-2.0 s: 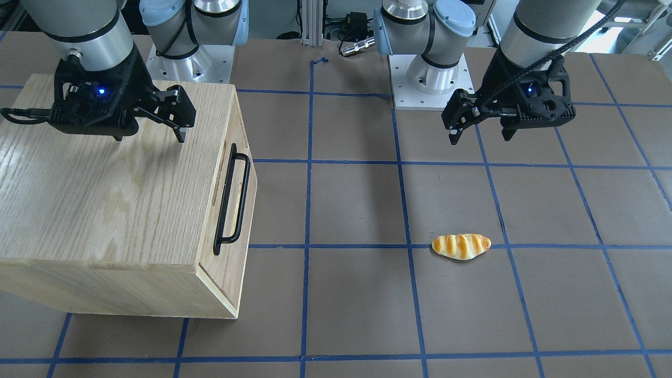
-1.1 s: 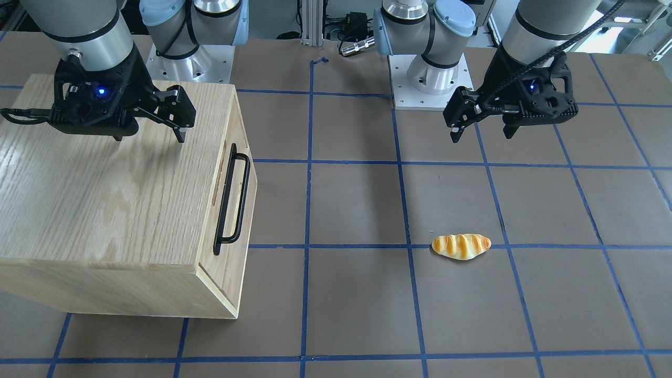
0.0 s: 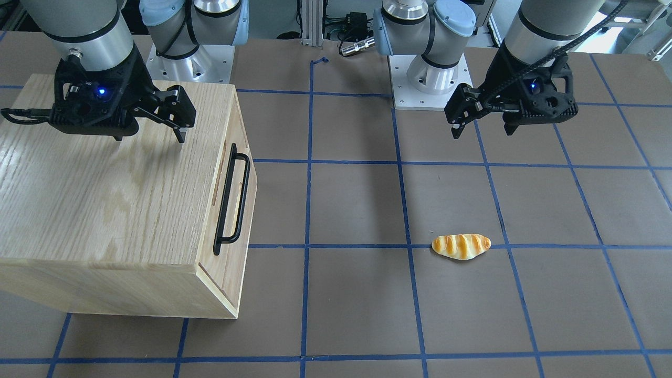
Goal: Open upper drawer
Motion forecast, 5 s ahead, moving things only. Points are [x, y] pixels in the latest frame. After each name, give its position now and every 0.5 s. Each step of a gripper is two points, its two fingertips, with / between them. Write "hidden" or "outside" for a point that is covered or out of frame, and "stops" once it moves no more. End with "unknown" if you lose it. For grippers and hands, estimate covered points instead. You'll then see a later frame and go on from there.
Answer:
robot's left gripper: [504, 132]/[455, 136] [503, 139]/[454, 143] [483, 148]/[433, 153] [424, 165]/[375, 168] [354, 182]/[306, 184] [302, 192]/[254, 193] [282, 192]/[234, 193] [279, 197]/[232, 199] [280, 199]/[233, 201] [287, 203]/[239, 204] [295, 206]/[247, 207]

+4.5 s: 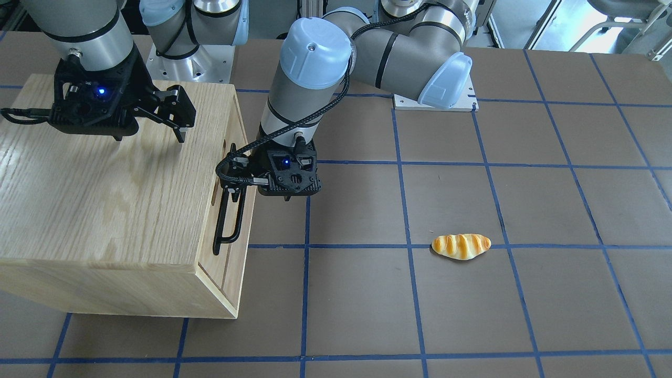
wooden upper drawer with black handle: [166, 195] [174, 195] [181, 195] [189, 195] [204, 196] [219, 196] [240, 196] [248, 196] [253, 196] [258, 196] [261, 196]
robot's left gripper: [286, 202]/[238, 203] [295, 206]/[247, 207] [306, 213]/[257, 215] [318, 219]/[269, 221] [334, 222]/[285, 226] [347, 224]/[299, 228] [365, 225]/[317, 229] [371, 224]/[324, 229] [378, 225]/[330, 229] [385, 225]/[337, 230] [387, 224]/[338, 227]

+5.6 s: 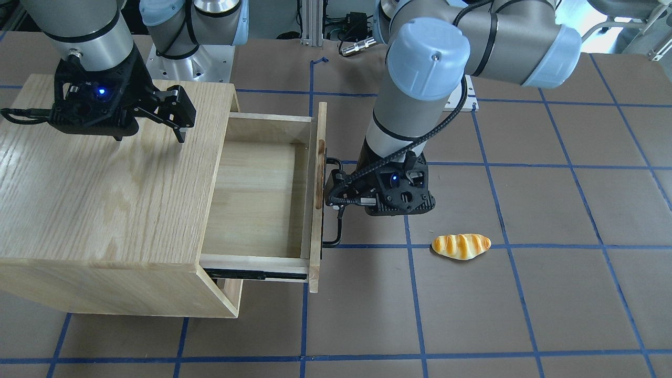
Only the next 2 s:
robot's left gripper: [390, 210]/[341, 213] [415, 185]/[364, 189] [481, 172]/[431, 179] [556, 144]/[505, 151] [553, 139]/[501, 144]

